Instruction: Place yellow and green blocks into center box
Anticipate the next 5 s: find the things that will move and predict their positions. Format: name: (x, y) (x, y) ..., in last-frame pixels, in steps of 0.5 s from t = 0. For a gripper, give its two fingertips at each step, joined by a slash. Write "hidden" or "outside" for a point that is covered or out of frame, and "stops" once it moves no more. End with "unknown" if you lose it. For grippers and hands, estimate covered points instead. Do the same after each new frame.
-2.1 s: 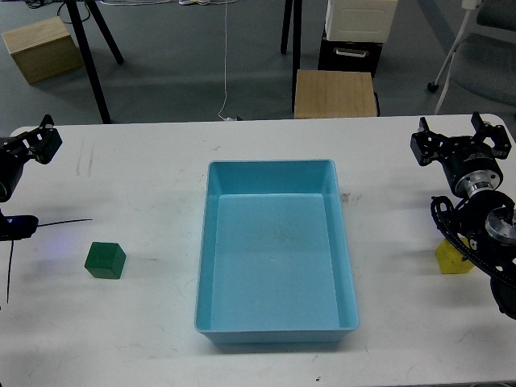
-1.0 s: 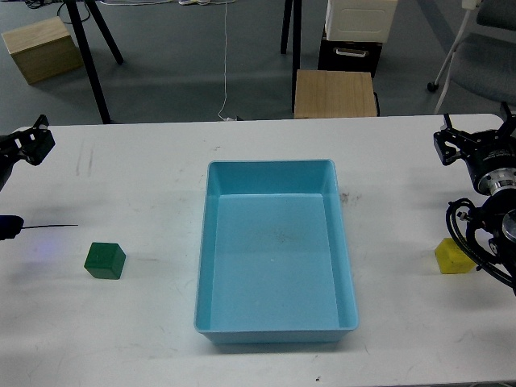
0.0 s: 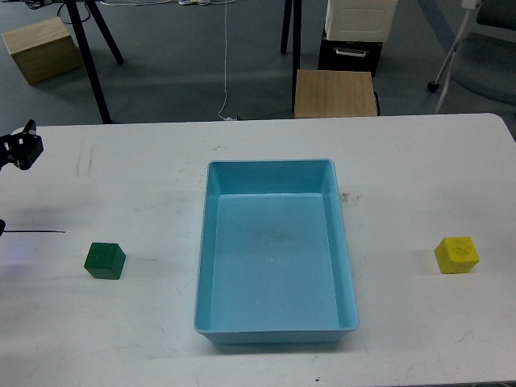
robot's left gripper: outside/(35, 124) outside/(40, 128) outside/(38, 129) outside/(38, 131) outside/(42, 134) outside/(42, 135) outside/(48, 137) outside/(49, 137) outside/(49, 138) outside/(49, 139) (10, 130)/(63, 145)
robot's right gripper: outside outside outside outside outside (502, 220)/outside (514, 210)/outside outside outside outside (514, 227)/outside

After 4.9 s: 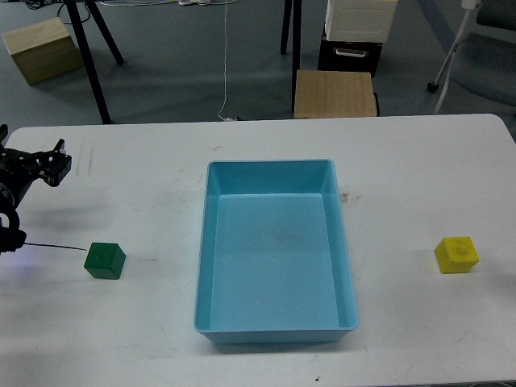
yellow block: (456, 256) (456, 256) (456, 256) (456, 256) (456, 256) (456, 256) (456, 256) (456, 256) (453, 257) (438, 225) (366, 166)
robot's left gripper: (11, 129)/(63, 143) (12, 130)/(64, 144) (18, 132)/(70, 147) stops
robot's right gripper: outside (481, 222)/outside (468, 235)/(502, 226) (456, 244)/(489, 237) (452, 245)/(485, 238) (446, 246)/(478, 239) (443, 255)/(475, 248) (442, 254)/(466, 249) (442, 254)/(458, 250) (427, 211)/(440, 207) (355, 159)/(365, 157)

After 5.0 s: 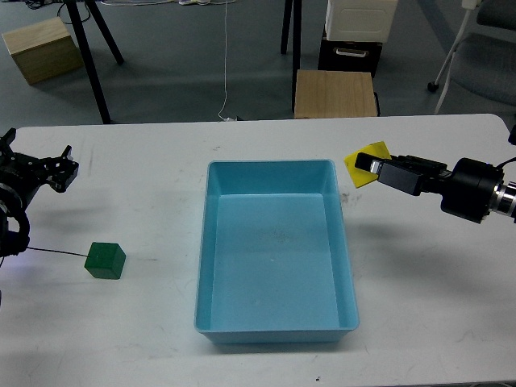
yellow block: (368, 164) (309, 198) (270, 242) (264, 252) stops
robot's left gripper: (19, 133)/(70, 149) (16, 133)/(67, 149) (17, 132)/(69, 149) (8, 131)/(60, 147) outside/(46, 147) outside/(51, 148) outside/(49, 151) outside/(48, 152) outside/(43, 152) (59, 118)/(56, 157) (79, 227)/(37, 212)
robot's right gripper: (360, 156)/(370, 154) (287, 199)/(299, 194) (280, 196)/(304, 188) (279, 185)/(303, 178) (361, 61)/(376, 81) (505, 38)/(506, 75) outside outside/(513, 139) outside/(501, 142) outside/(499, 141) outside/(492, 141)

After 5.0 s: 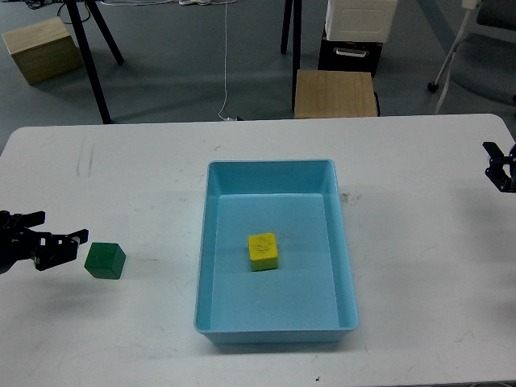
green block: (105, 260) (105, 260) (105, 260) (105, 260) (105, 260) (107, 260) (107, 260) (105, 258) (105, 246) (149, 198) (224, 184)
robot's left gripper: (80, 231)/(38, 213) (101, 242)/(65, 216) (95, 232)/(54, 207) (128, 246)/(91, 220) (127, 259)/(90, 234) (122, 259)/(85, 238) (124, 260)/(90, 241) (112, 259)/(93, 247) (115, 255)/(99, 245) (121, 140)/(102, 132) (234, 185)/(219, 169)
robot's right gripper: outside/(492, 141) outside/(491, 139) outside/(493, 135) outside/(493, 133) outside/(498, 134) stops

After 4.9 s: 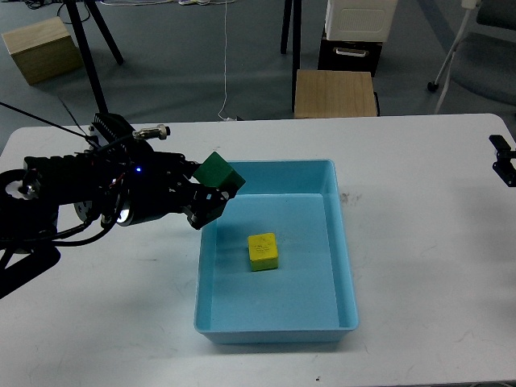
green block: (218, 177) (251, 212) (259, 230) (258, 232) (253, 231) (257, 235) (256, 229) (245, 212) (239, 202) stops
robot's left gripper: (224, 176)/(208, 161) (261, 216)/(249, 197) (275, 239)/(263, 220) (269, 245)/(257, 227) (258, 240)/(246, 222) (266, 252)/(243, 216) (271, 207)/(242, 170) (248, 47)/(203, 23) outside outside/(69, 41) (4, 19)/(53, 62)
robot's right gripper: outside/(499, 134) outside/(495, 133) outside/(498, 132) outside/(499, 132) outside/(498, 132) outside/(501, 129) outside/(500, 129) outside/(497, 129) outside/(494, 128) (514, 87)/(488, 130) outside/(495, 121)

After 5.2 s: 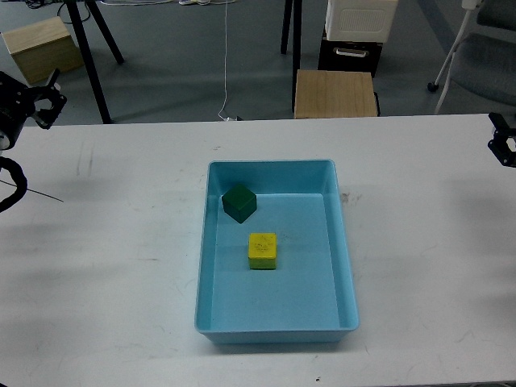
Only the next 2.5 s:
robot's left gripper: (4, 38)/(57, 73) (45, 66)/(97, 89) (79, 88)/(127, 108) (92, 99)/(138, 117) (71, 108)/(117, 112) (74, 118)/(117, 117)
robot's right gripper: outside/(498, 113) outside/(504, 83) outside/(489, 94) outside/(492, 112) (502, 102)/(450, 103) (486, 108)/(436, 109)

